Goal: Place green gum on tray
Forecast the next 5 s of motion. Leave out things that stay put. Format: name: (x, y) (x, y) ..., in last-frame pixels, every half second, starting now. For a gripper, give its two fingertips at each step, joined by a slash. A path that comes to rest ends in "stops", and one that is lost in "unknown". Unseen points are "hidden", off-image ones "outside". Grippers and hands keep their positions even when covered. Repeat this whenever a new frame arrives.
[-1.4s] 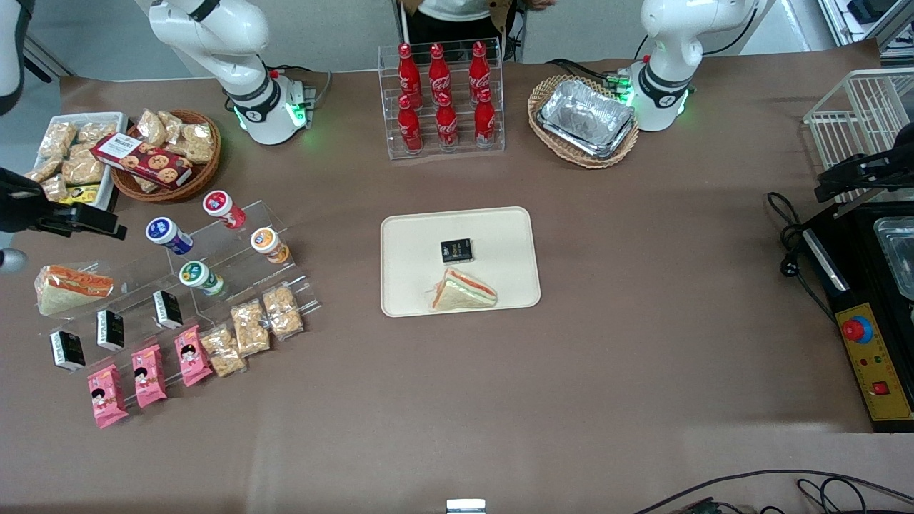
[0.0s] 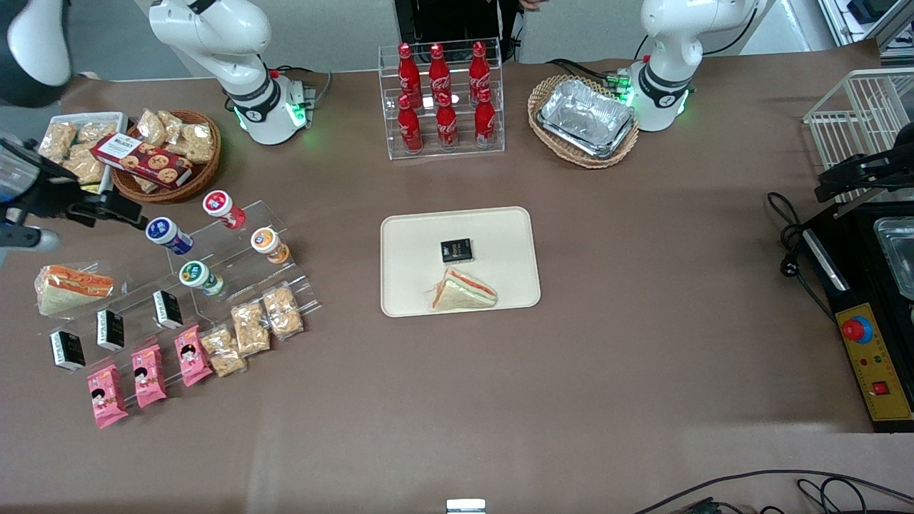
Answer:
green gum bottle: (201, 278) (201, 278) (201, 278) (201, 278) (201, 278) (187, 276) (144, 256) (155, 233) (239, 223) (308, 245) (358, 256)
black robot gripper: (144, 227)/(147, 218) (176, 254)/(179, 244) (198, 275)/(202, 264) (211, 277)/(217, 266) (208, 277)/(214, 266) (190, 276)/(196, 264) (147, 254)/(153, 243) (160, 230)/(165, 217) (245, 222)/(252, 206) (313, 250)/(322, 233) (362, 264)/(372, 247)

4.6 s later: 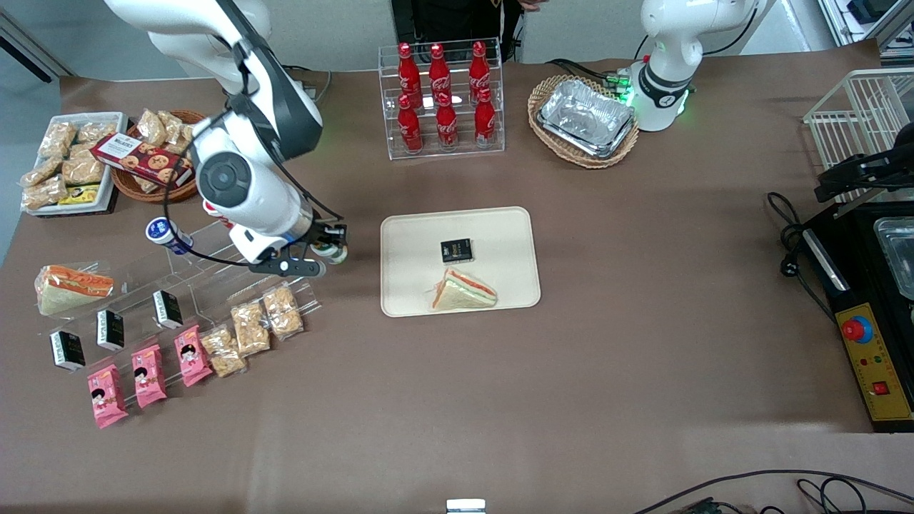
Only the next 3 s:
green gum bottle: (328, 251) (370, 258) (393, 256) stops
black robot gripper: (333, 258)/(343, 241) (374, 266)/(384, 250) (396, 264)/(406, 248) (372, 262)/(379, 250) (348, 260)/(353, 251) (253, 244)/(257, 233) (199, 234)/(203, 223)

